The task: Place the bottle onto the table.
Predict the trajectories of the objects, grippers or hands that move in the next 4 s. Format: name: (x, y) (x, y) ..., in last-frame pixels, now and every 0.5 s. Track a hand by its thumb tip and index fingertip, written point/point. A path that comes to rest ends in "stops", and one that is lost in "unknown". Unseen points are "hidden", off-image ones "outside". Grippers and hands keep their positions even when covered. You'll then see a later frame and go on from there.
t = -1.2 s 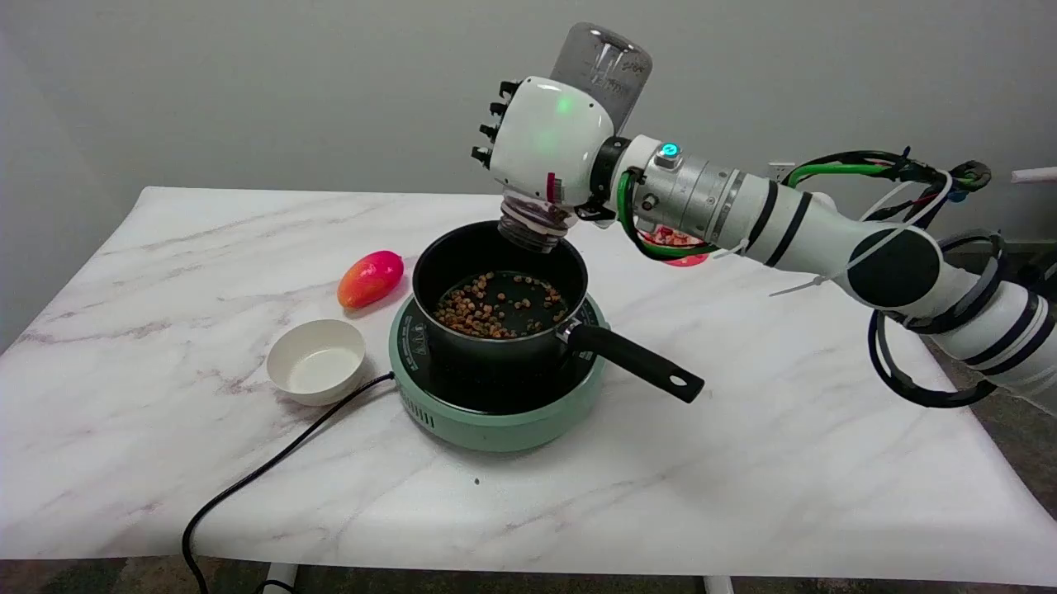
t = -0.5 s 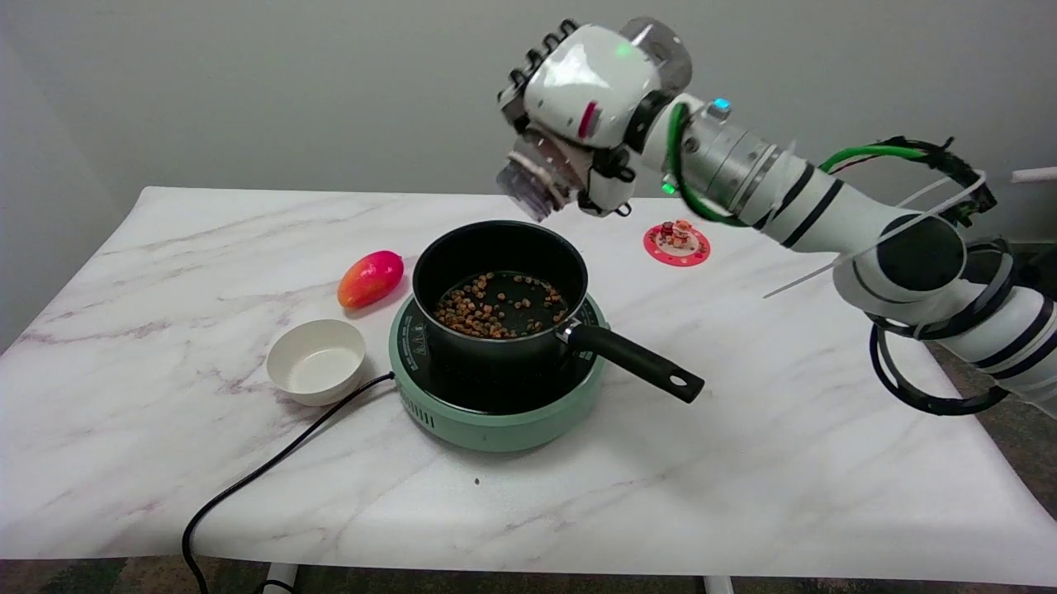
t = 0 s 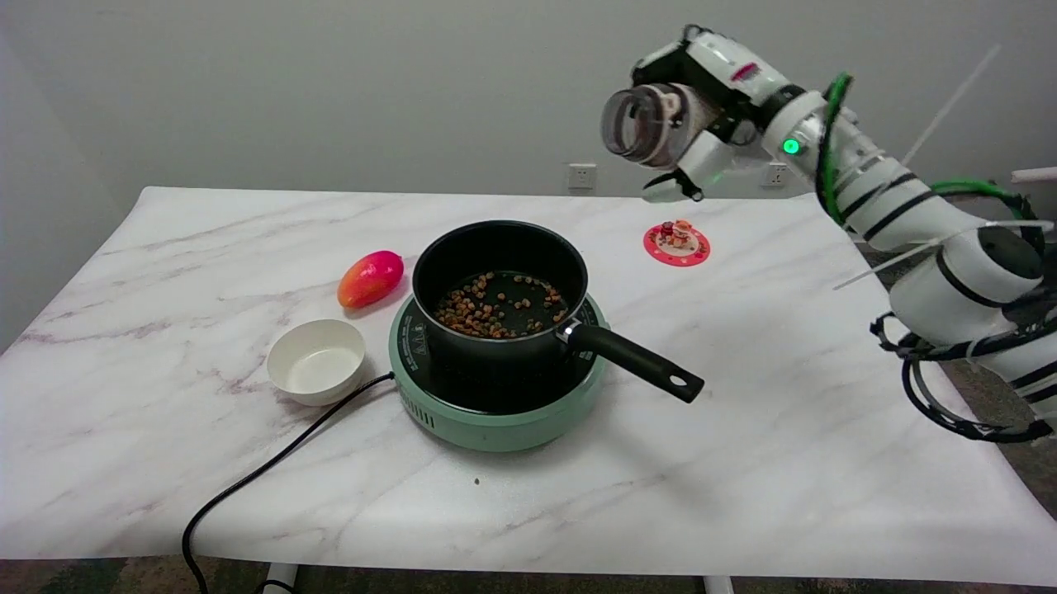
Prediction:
clear plastic bottle: (679, 129) (761, 175) (792, 201) (775, 218) (751, 237) (738, 254) (733, 262) stops
five-fingered robot hand: (647, 193)/(634, 91) (717, 210)/(731, 134) (752, 214)/(774, 161) (742, 222)/(756, 177) (719, 240)/(730, 199) (705, 257)/(722, 211) (712, 277)/(721, 210) (739, 298)/(729, 196) (763, 300)/(751, 186)

